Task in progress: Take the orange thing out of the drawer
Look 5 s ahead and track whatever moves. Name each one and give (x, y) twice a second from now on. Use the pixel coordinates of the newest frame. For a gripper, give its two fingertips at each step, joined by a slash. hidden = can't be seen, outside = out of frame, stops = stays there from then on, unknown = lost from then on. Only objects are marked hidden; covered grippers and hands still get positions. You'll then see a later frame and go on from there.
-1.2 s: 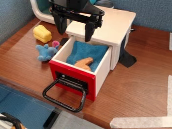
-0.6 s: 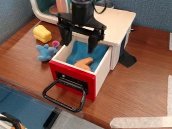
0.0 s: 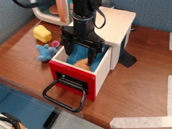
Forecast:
orange toy chicken wing: (83, 65) (82, 65) (81, 64) (82, 65) (79, 61) (74, 54) (58, 48) (32, 42) (17, 45) (16, 50) (15, 54)
black robot gripper: (69, 55)/(89, 64) (70, 58)/(90, 67) (72, 60)/(90, 70) (76, 62)/(88, 68) (75, 57)/(83, 59) (70, 48)/(77, 49) (53, 40)/(61, 42) (26, 36)/(33, 36) (10, 41)/(17, 39) (8, 45)/(18, 44) (6, 49)/(20, 50)

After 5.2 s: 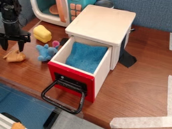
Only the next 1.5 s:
black robot gripper: (5, 50)/(21, 52) (3, 46)/(24, 49) (10, 48)/(31, 52) (18, 50)/(41, 57)

